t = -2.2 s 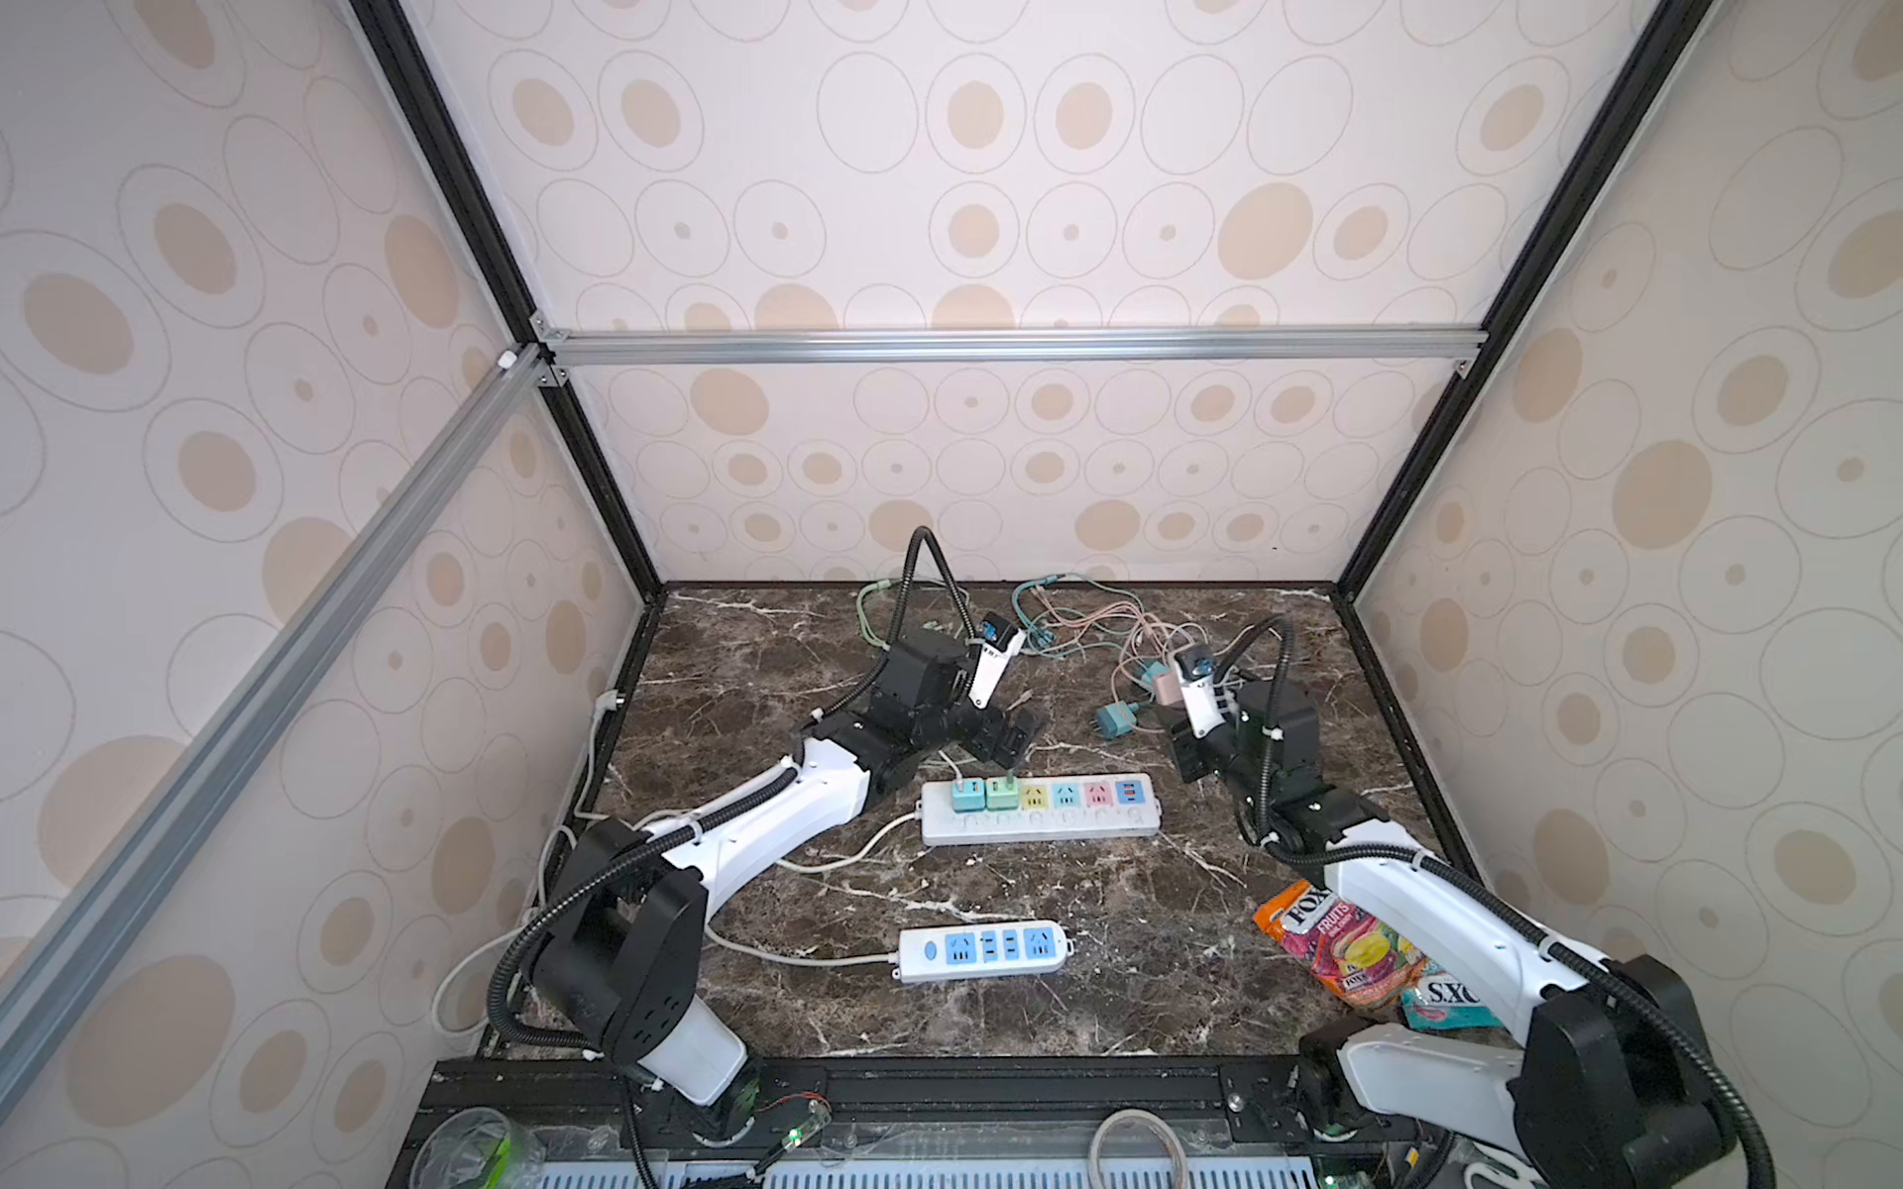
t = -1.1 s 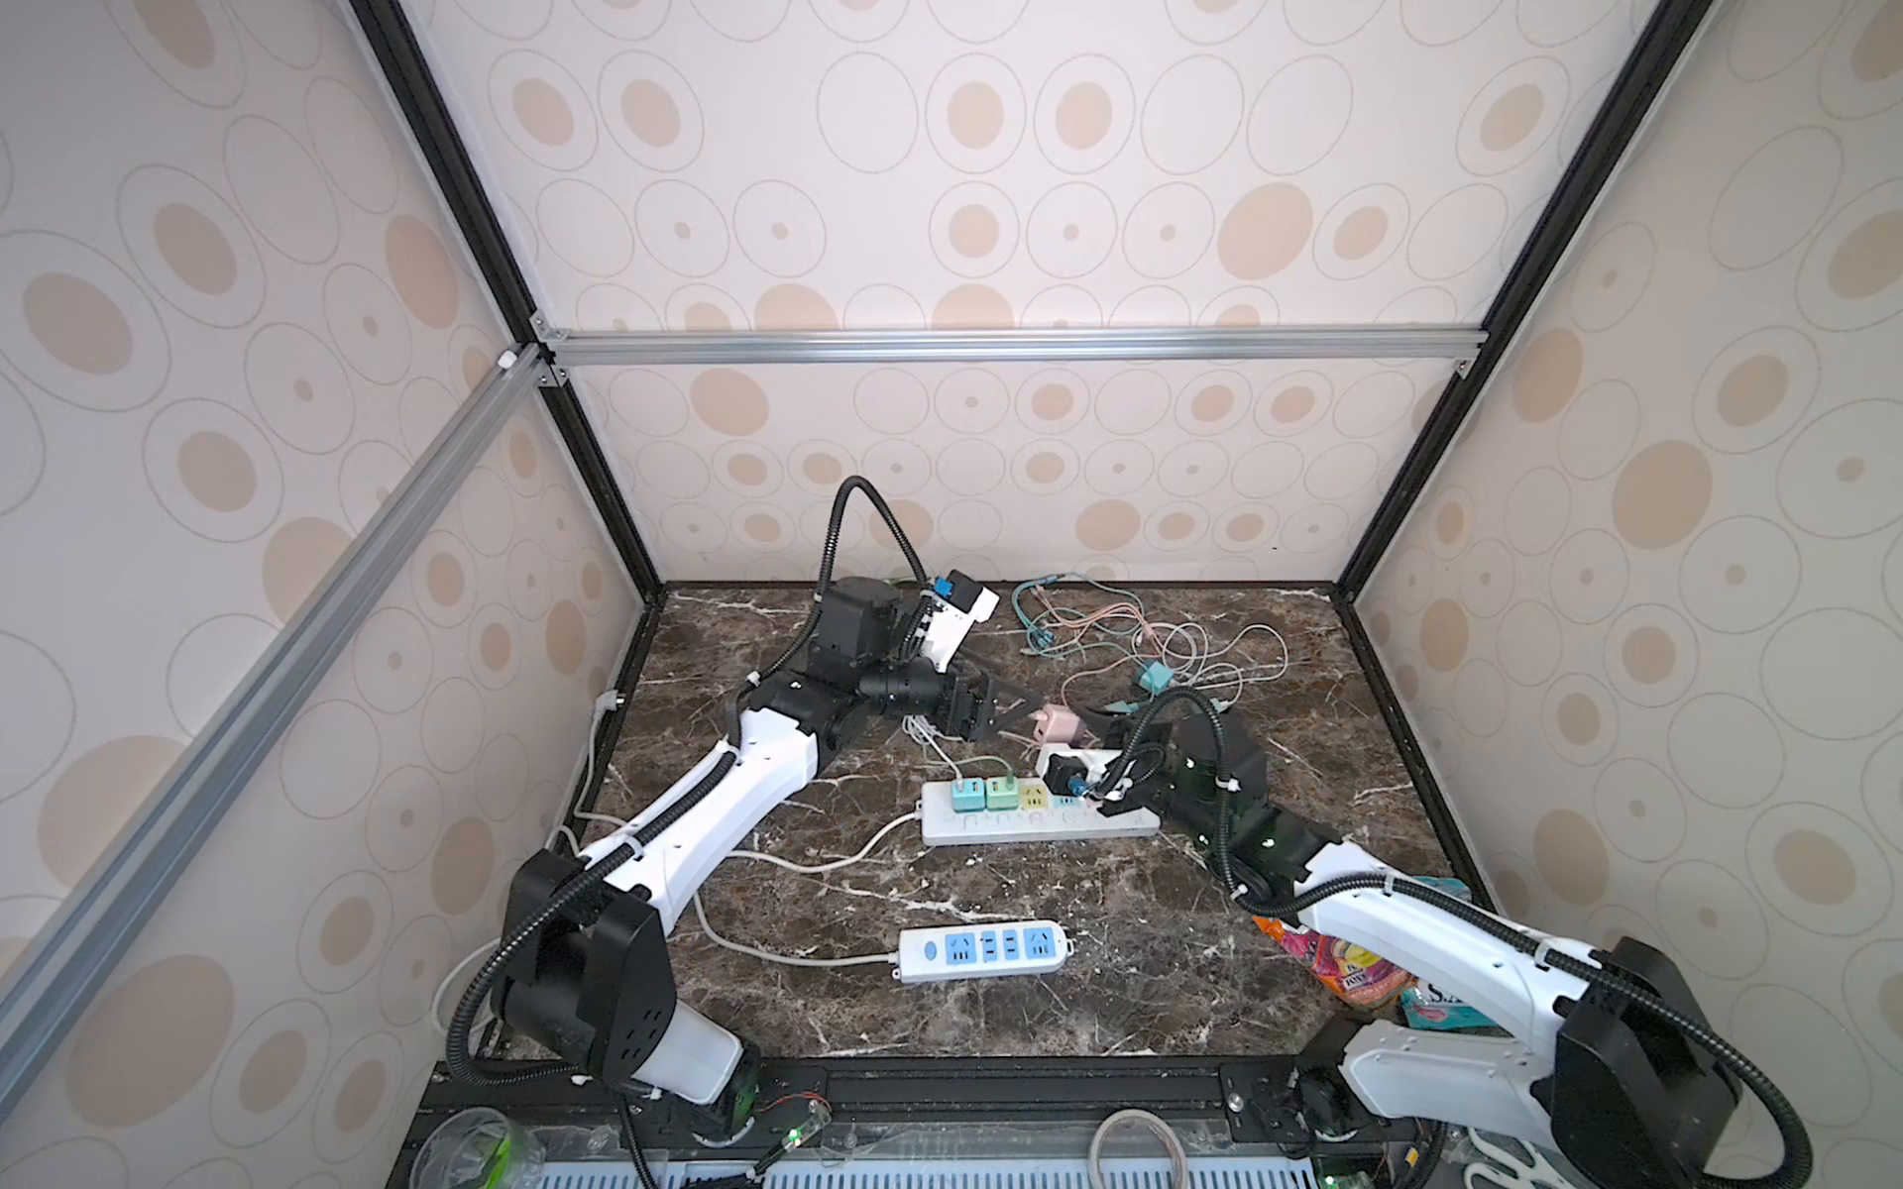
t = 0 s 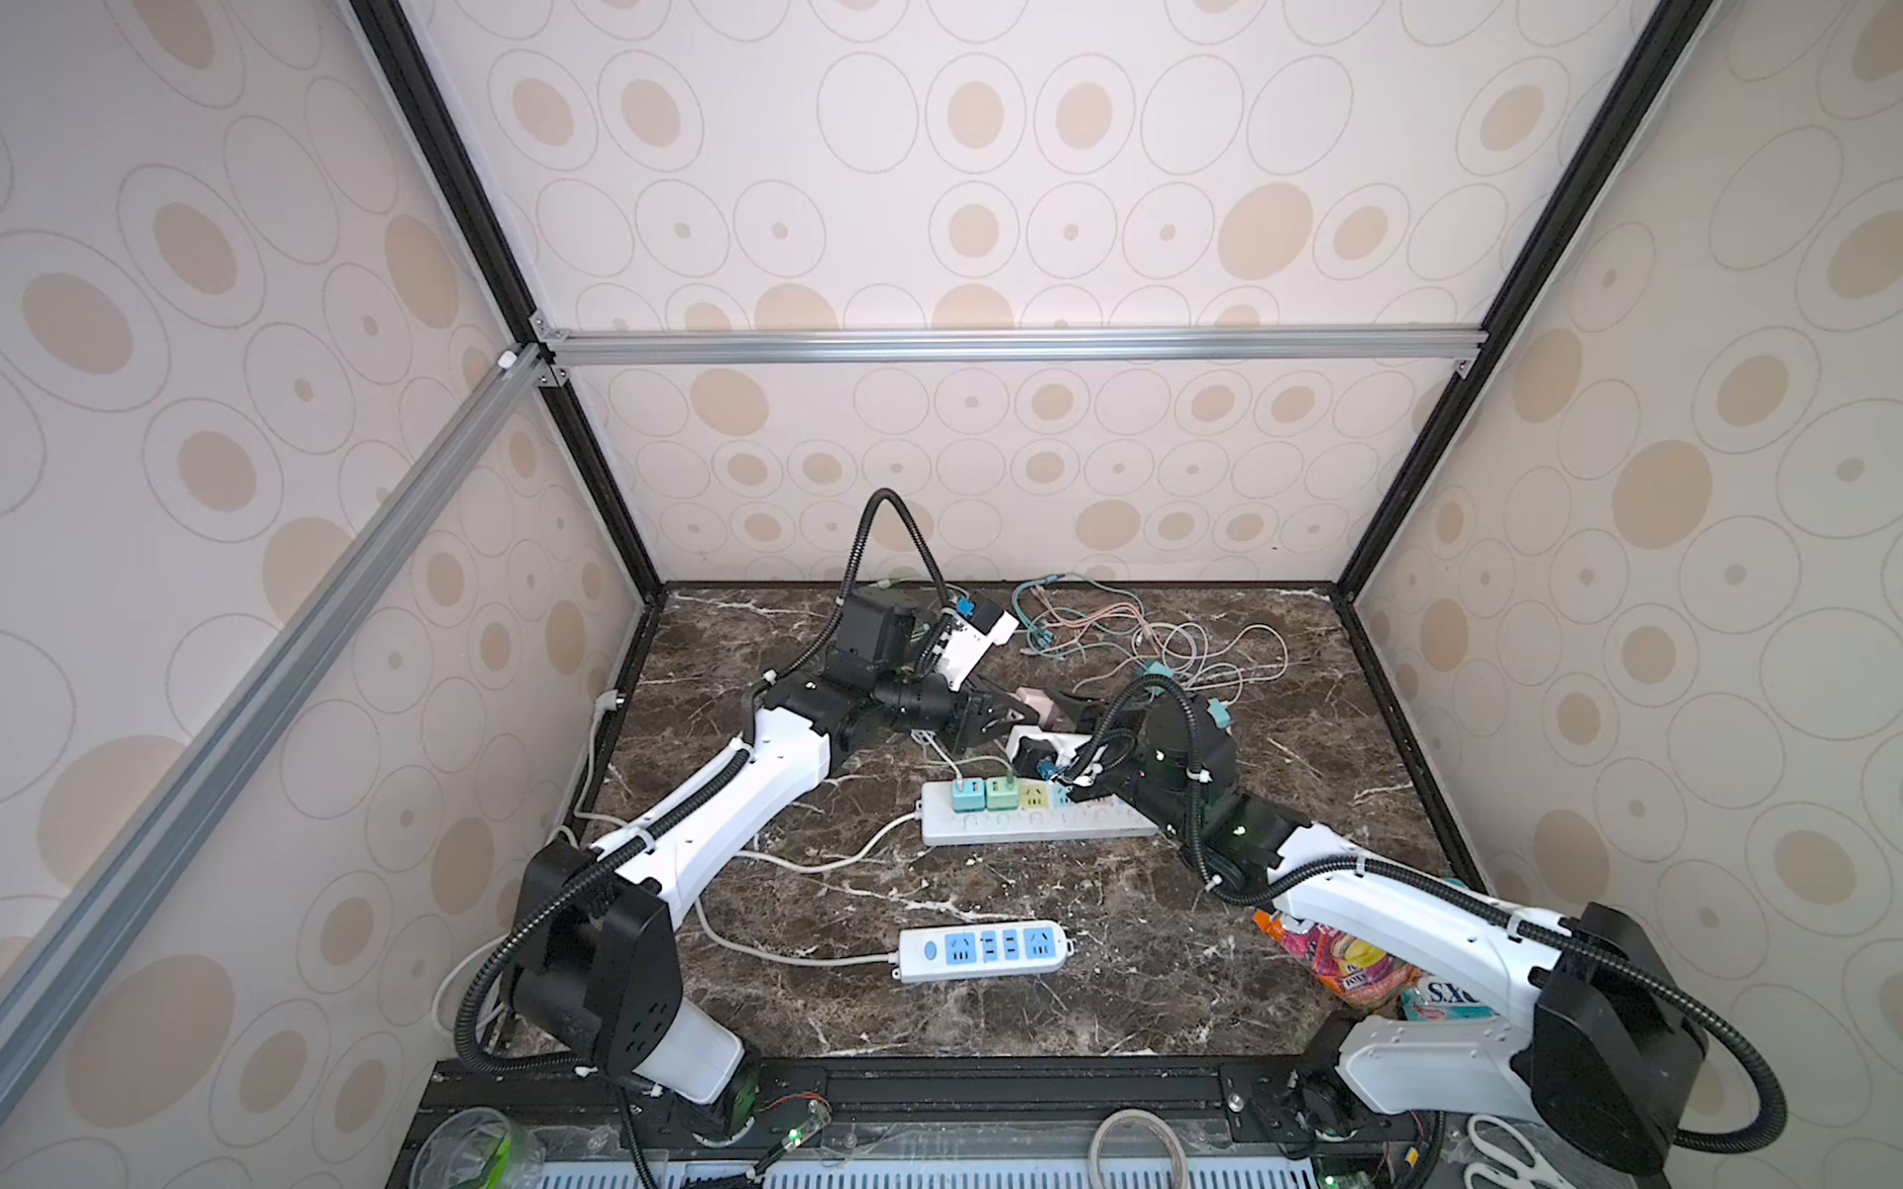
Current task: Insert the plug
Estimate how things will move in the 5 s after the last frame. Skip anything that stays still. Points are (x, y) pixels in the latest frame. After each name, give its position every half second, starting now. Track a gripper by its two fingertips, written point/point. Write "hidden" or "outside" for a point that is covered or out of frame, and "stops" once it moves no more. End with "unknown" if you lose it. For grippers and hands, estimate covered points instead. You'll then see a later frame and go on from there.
pink plug adapter: (1029, 707) (1024, 678) (1028, 674) (1024, 682) (1019, 690) (969, 629) (874, 508) hidden hidden hidden hidden
left gripper: (1032, 719)/(1032, 704) (1029, 690)/(1029, 675) (1033, 686)/(1033, 671) (1030, 694)/(1030, 679) (1025, 702)/(1025, 685) (978, 640)/(970, 623) (881, 519)/(857, 505) (785, 551)/(758, 546) (833, 583)/(806, 579) (922, 611)/(898, 604) (992, 663)/(971, 655)
right gripper: (1035, 725)/(1050, 696) (1124, 676)/(1136, 644) (1118, 649)/(1142, 619) (1091, 652)/(1115, 632) (1135, 567)/(1149, 555) (1106, 511)/(1114, 502) (990, 505)/(996, 496) (894, 591)/(900, 578) (1017, 657)/(1020, 618) (1085, 715)/(1089, 679) (1119, 726)/(1125, 691)

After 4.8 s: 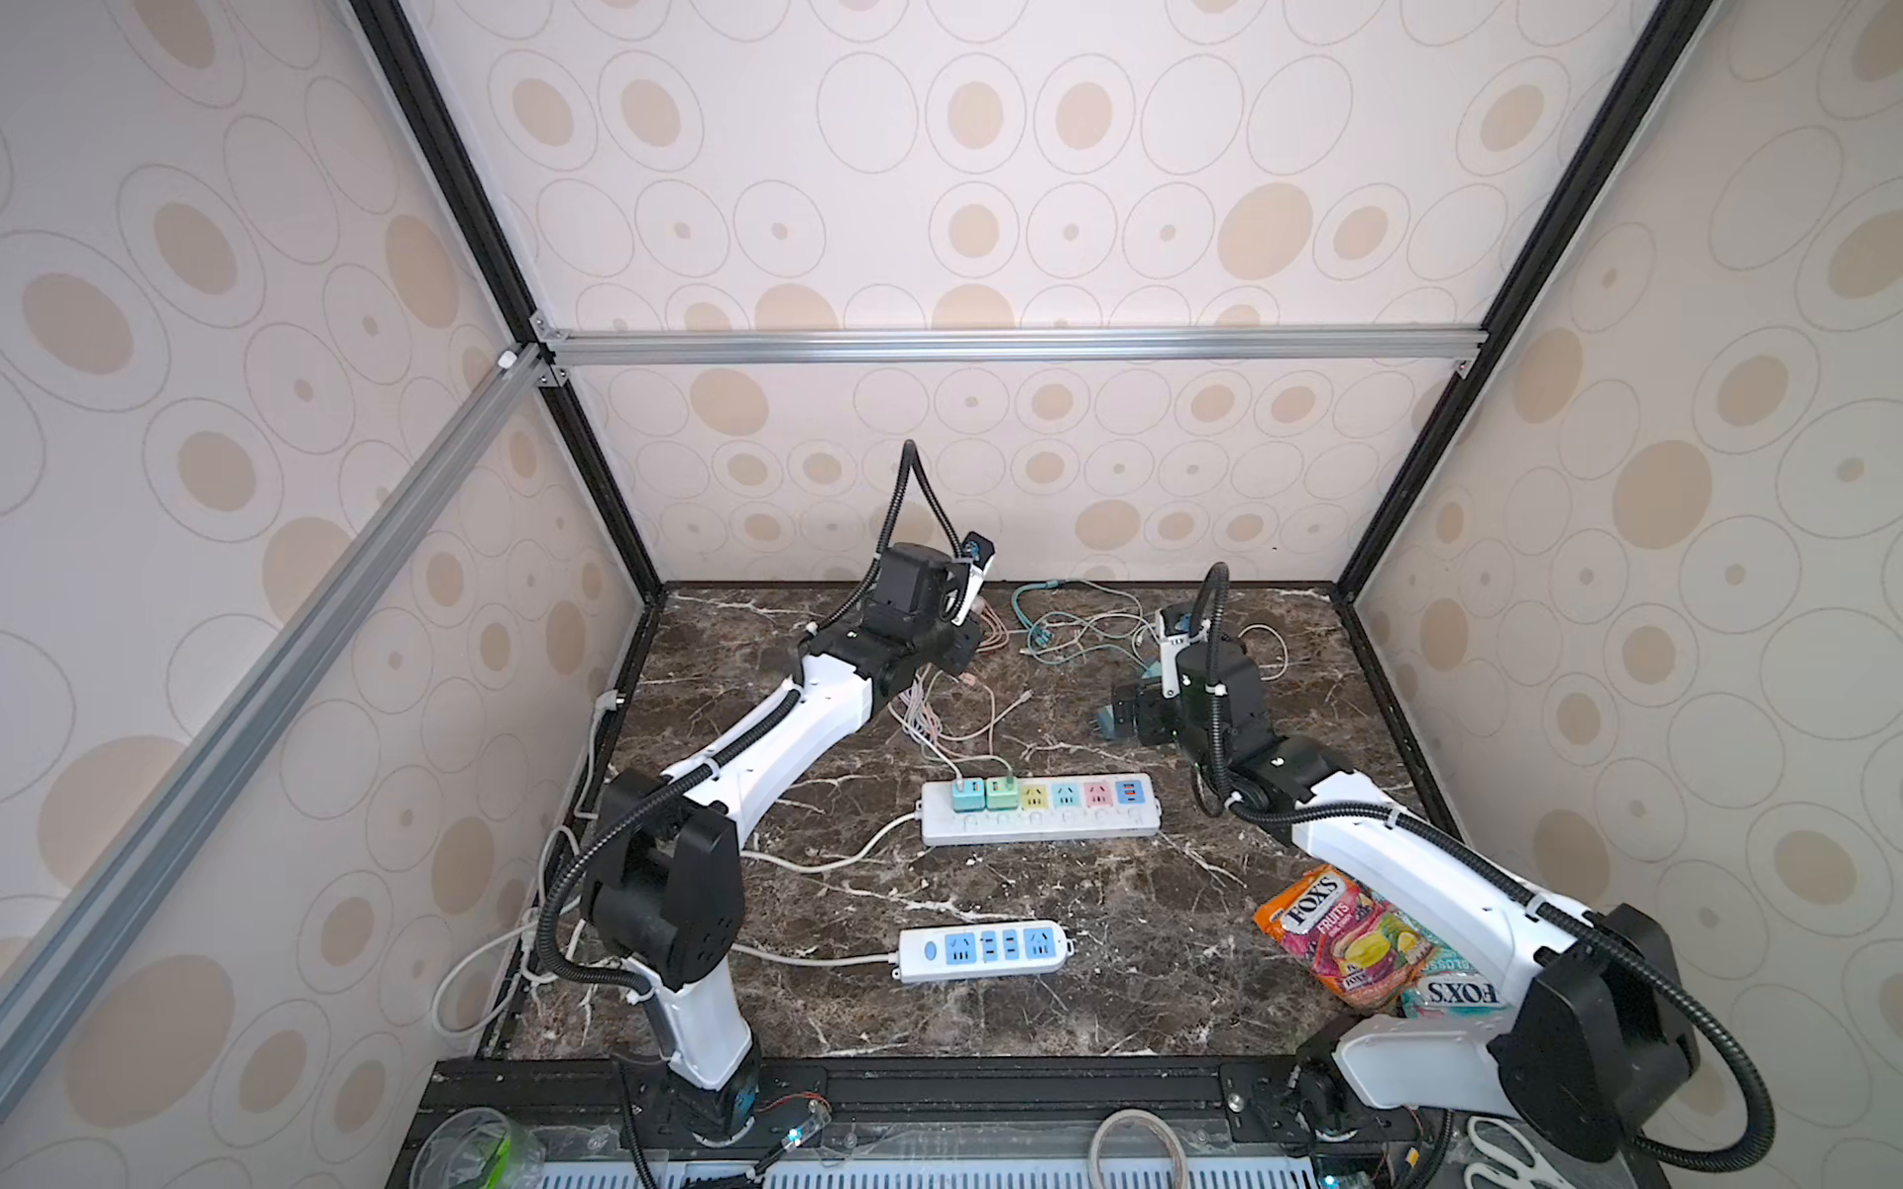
left gripper: (975, 645)/(955, 636) (1018, 690)/(995, 683) (1045, 734)/(1018, 731) (1052, 766)/(1022, 766) (1050, 777)/(1020, 777) (1046, 783)/(1016, 783) stops
right gripper: (1112, 722)/(1118, 687) (1128, 730)/(1134, 697) (1150, 758)/(1156, 727) (1165, 789)/(1171, 760) (1163, 798)/(1169, 771) (1154, 802)/(1158, 773) stops

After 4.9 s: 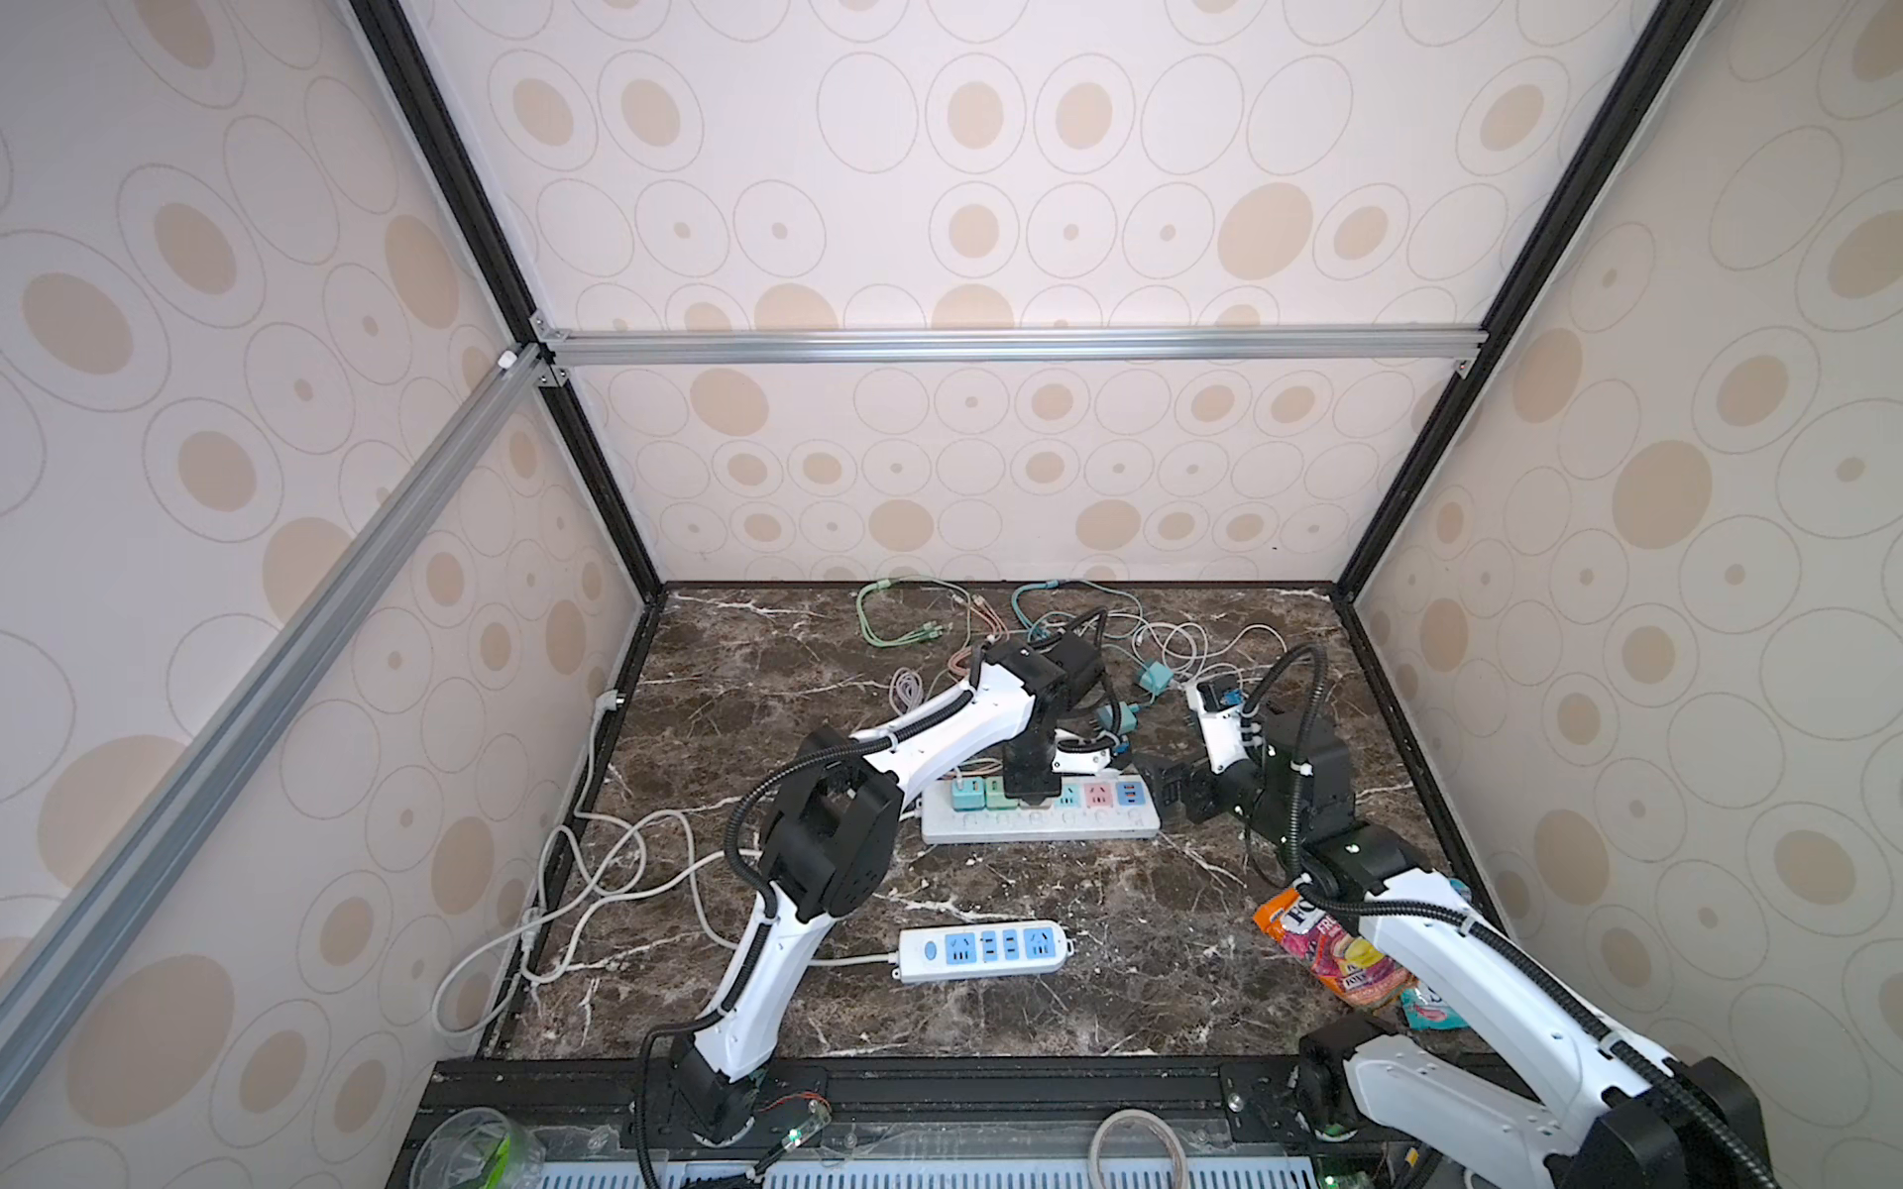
left gripper: (1050, 797)/(1020, 797) (1063, 791)/(1022, 791) (1072, 772)/(1028, 773) (1056, 741)/(1016, 737) (1020, 721)/(975, 710) (975, 726)/(925, 710) (965, 721)/(914, 709) (969, 719)/(918, 707) stops
right gripper: (1148, 803)/(1151, 773) (1147, 795)/(1150, 765) (1142, 771)/(1148, 737) (1126, 744)/(1142, 710) (1098, 721)/(1130, 698) (1087, 710)/(1128, 704) (1092, 718)/(1131, 711) stops

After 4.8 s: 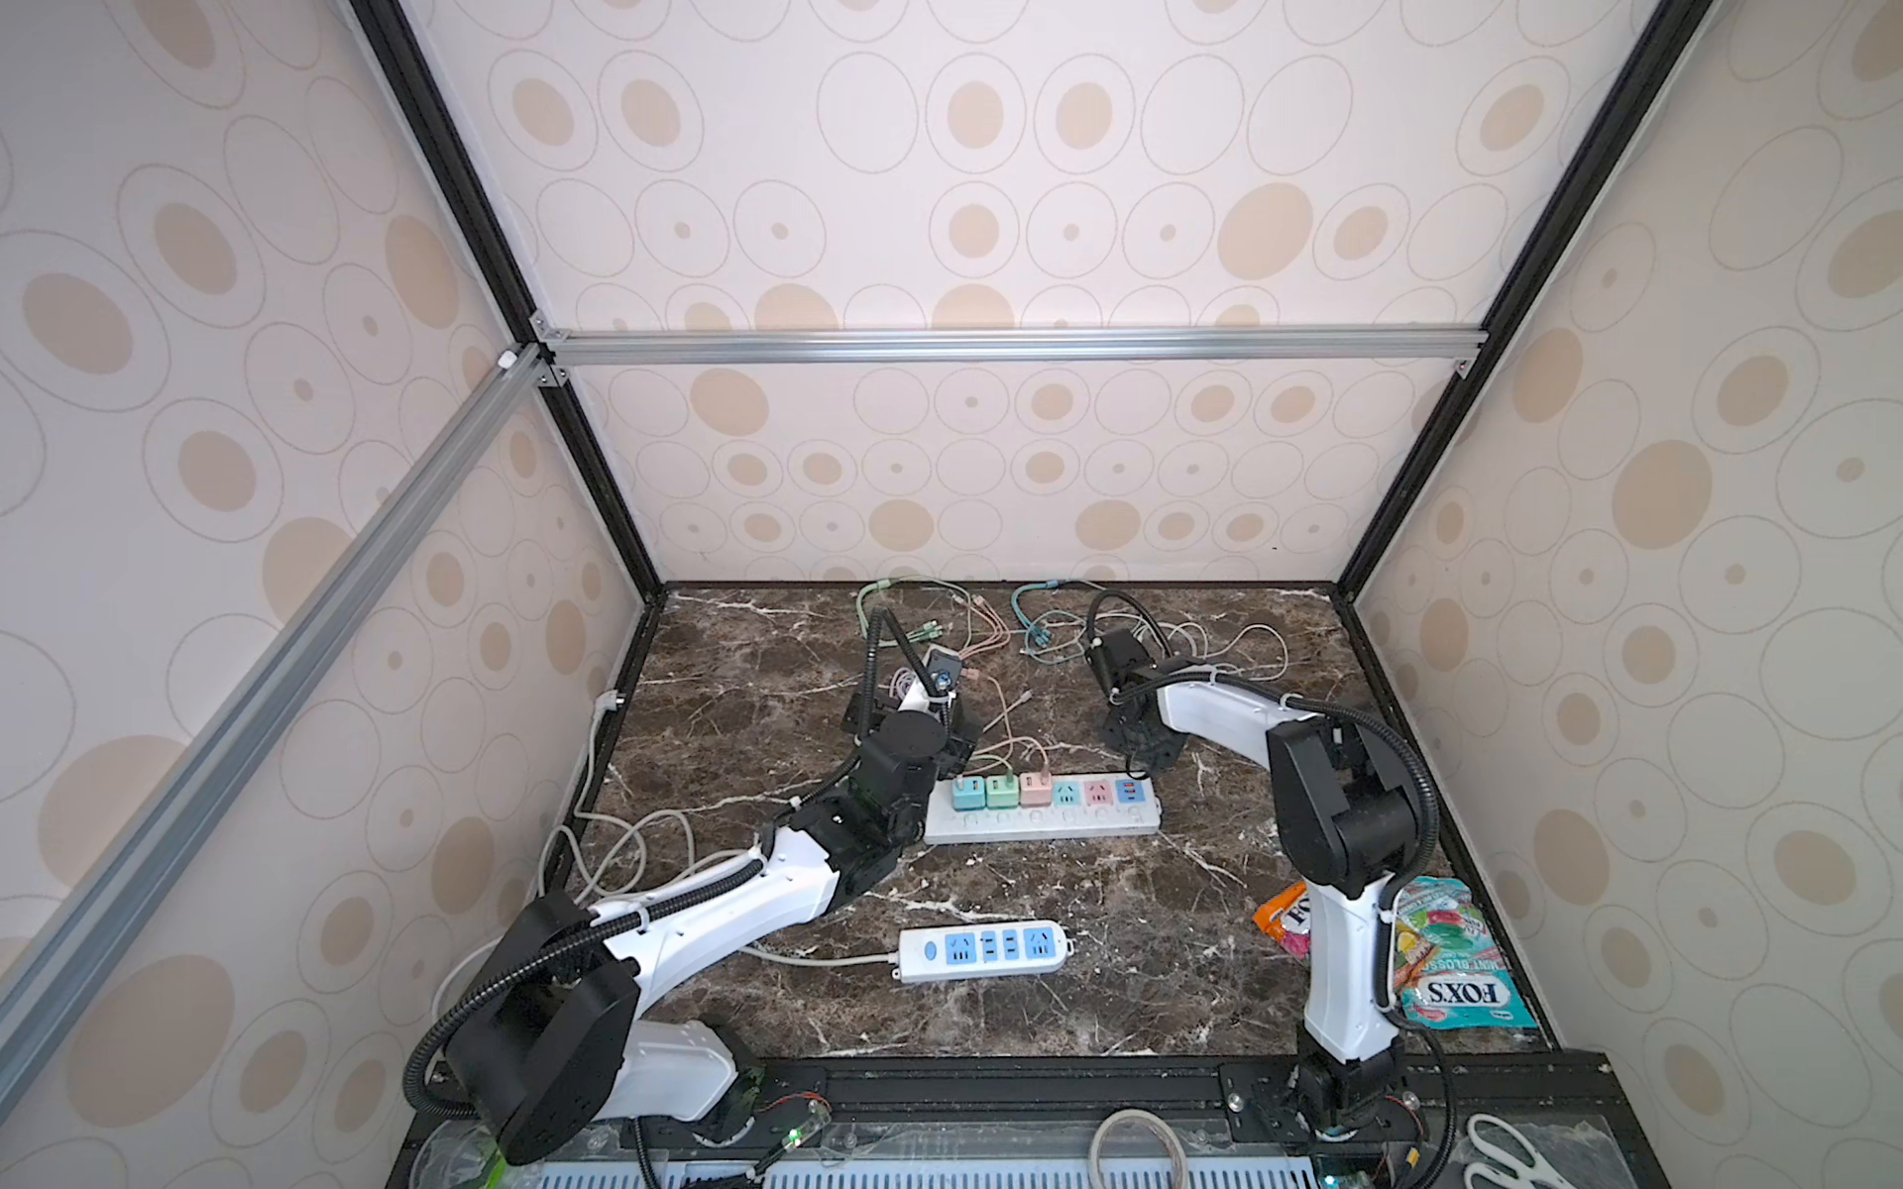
teal plug adapter: hidden hidden hidden (1079, 690) (1052, 709) (1034, 718) (1021, 725) (1013, 725) (1009, 710) (1016, 650) (1019, 642)
left gripper: (975, 719)/(925, 707) (973, 720)/(942, 698) (971, 721)/(958, 688) (969, 722)/(975, 678) (993, 739)/(1007, 701) (1009, 743)/(1023, 710) (1023, 737)/(1028, 715) (1024, 734)/(1024, 719) (1018, 719)/(1017, 704) (1022, 656)/(1020, 642) (1025, 648)/(1022, 633)
right gripper: (1106, 734)/(1130, 719) (1095, 723)/(1117, 707) (1084, 712)/(1104, 696) (1073, 702)/(1091, 684) (1048, 721)/(1064, 703) (1034, 730)/(1047, 710) (1027, 734)/(1039, 713) (1019, 737)/(1032, 709) (1027, 734)/(1043, 693) (1091, 674)/(1101, 638) (1066, 675)/(1087, 642)

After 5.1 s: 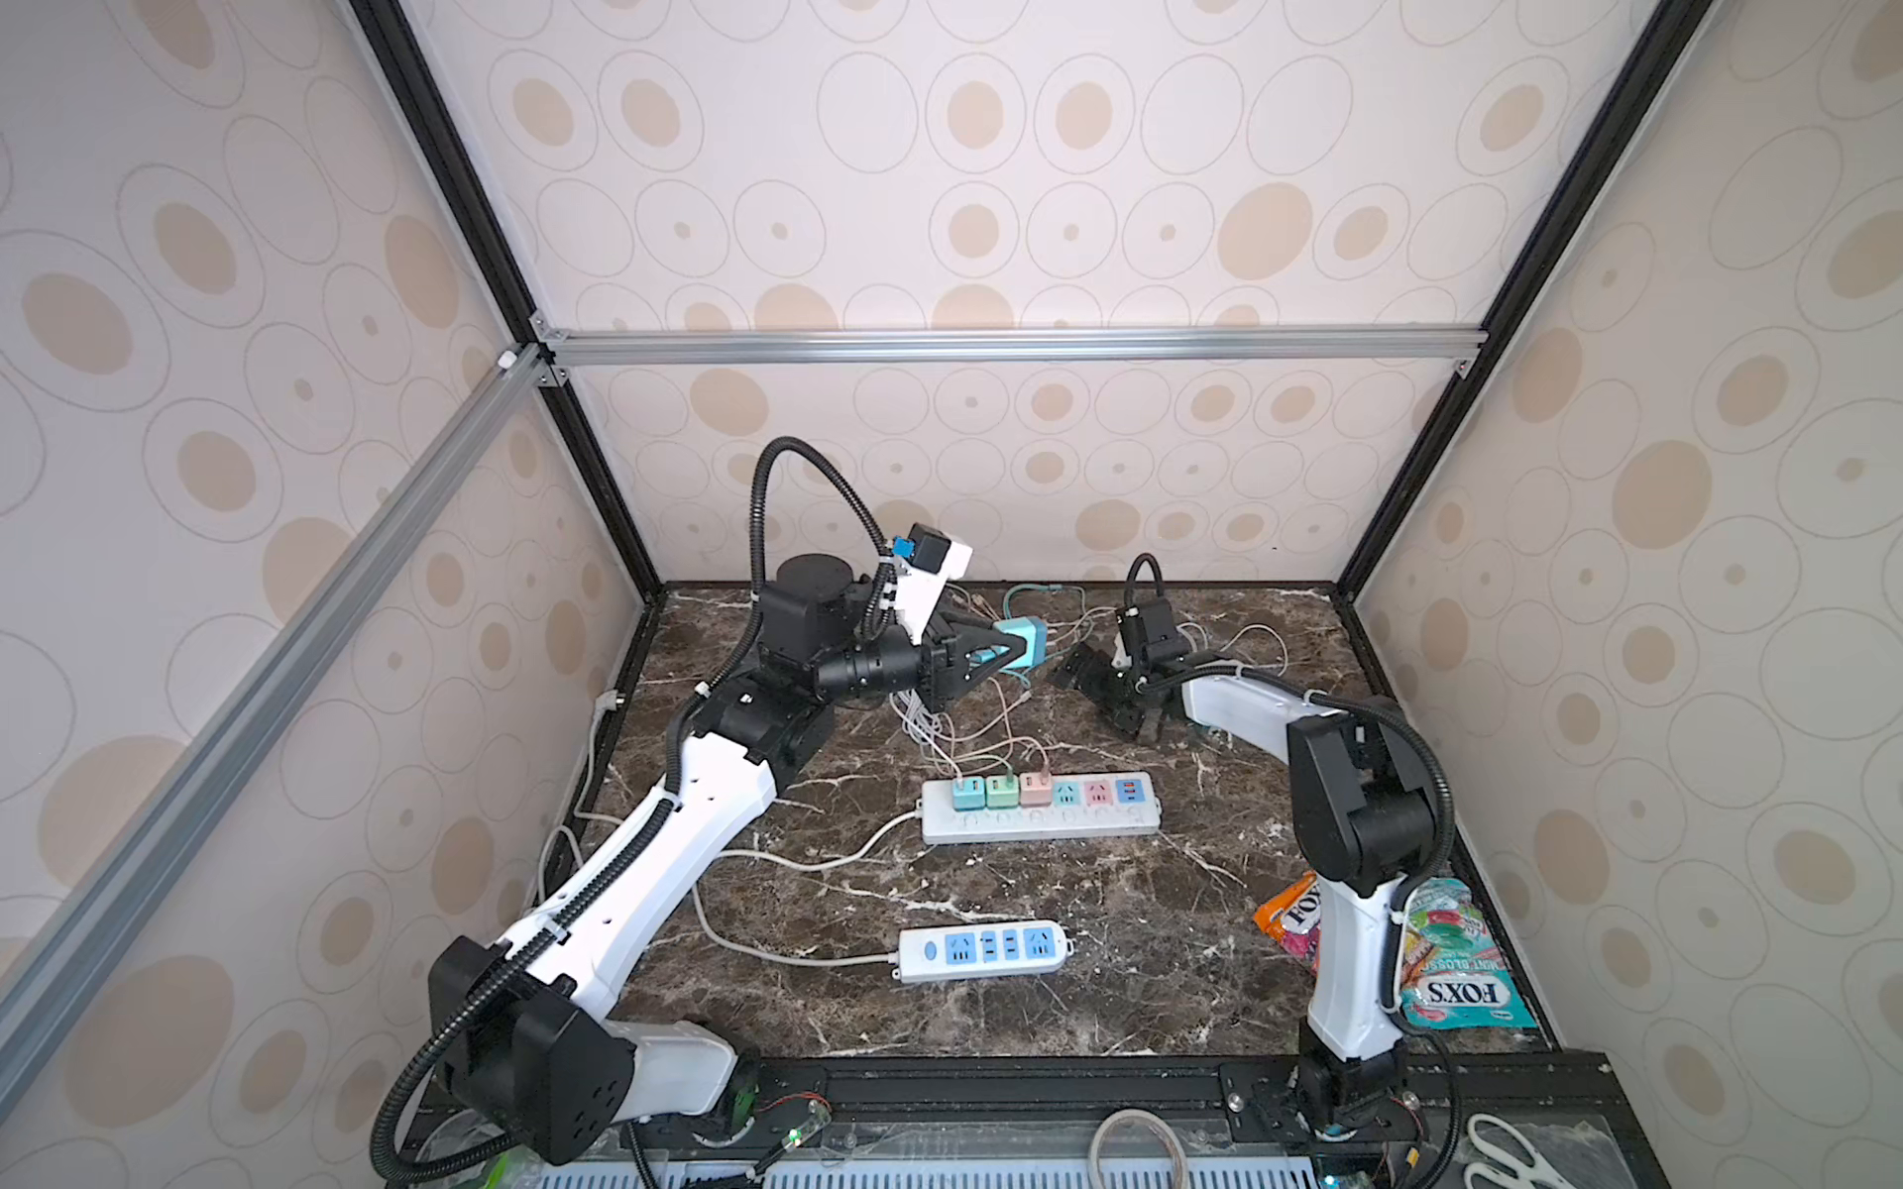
teal plug adapter: (1020, 642) (1014, 639) (1010, 647) (1006, 660) (1012, 671) (1020, 674) (1026, 669) (1044, 675) (1023, 621) stops
left gripper: (1026, 648)/(1023, 633) (1020, 645)/(1017, 630) (1016, 653)/(1013, 638) (1013, 666)/(1010, 651) (1021, 677)/(1018, 662) (1029, 680)/(1026, 665) (1035, 675)/(1032, 660) (1053, 681)/(1050, 666) (1035, 627)/(1020, 612) stops
right gripper: (1059, 678)/(1082, 645) (1079, 672)/(1112, 645) (1079, 636)/(1107, 621) (1111, 608)/(1122, 597) (1163, 549)/(1172, 540) (1191, 539)/(1200, 530) (1299, 511)/(1308, 499) (1234, 594)/(1243, 586) (1169, 565)/(1178, 556) (1139, 593)/(1147, 576) (1109, 622)/(1116, 597)

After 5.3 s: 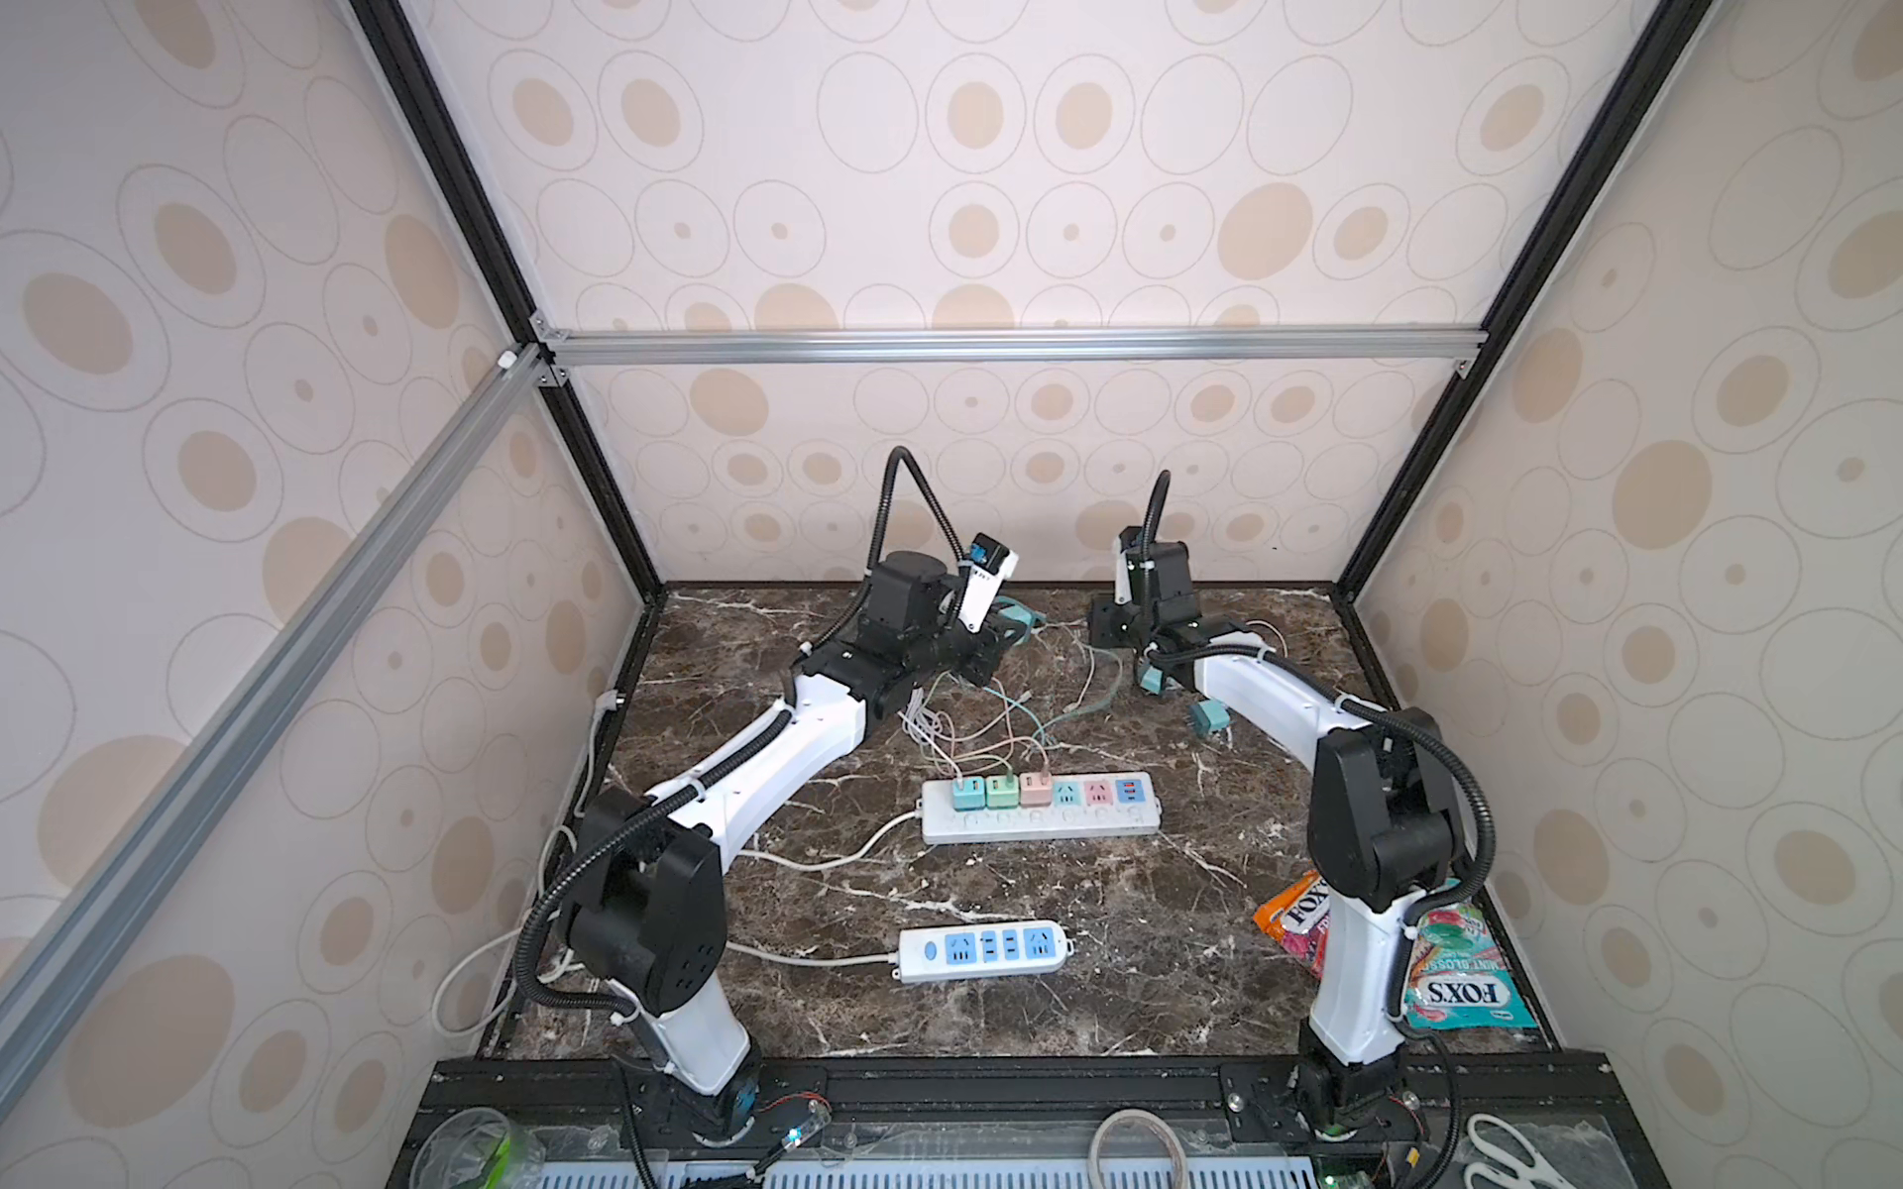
teal plug adapter: (1014, 621) (1031, 615) (1057, 641) hidden hidden hidden hidden hidden hidden hidden hidden
left gripper: (1023, 633)/(1005, 615) (1040, 627)/(1020, 609) (1066, 651)/(1042, 638) (1085, 722)/(1056, 719) (1097, 785)/(1065, 785) (1088, 797)/(1056, 797) stops
right gripper: (1091, 639)/(1097, 609) (1110, 667)/(1116, 633) (1157, 706)/(1163, 671) (1192, 749)/(1201, 713) stops

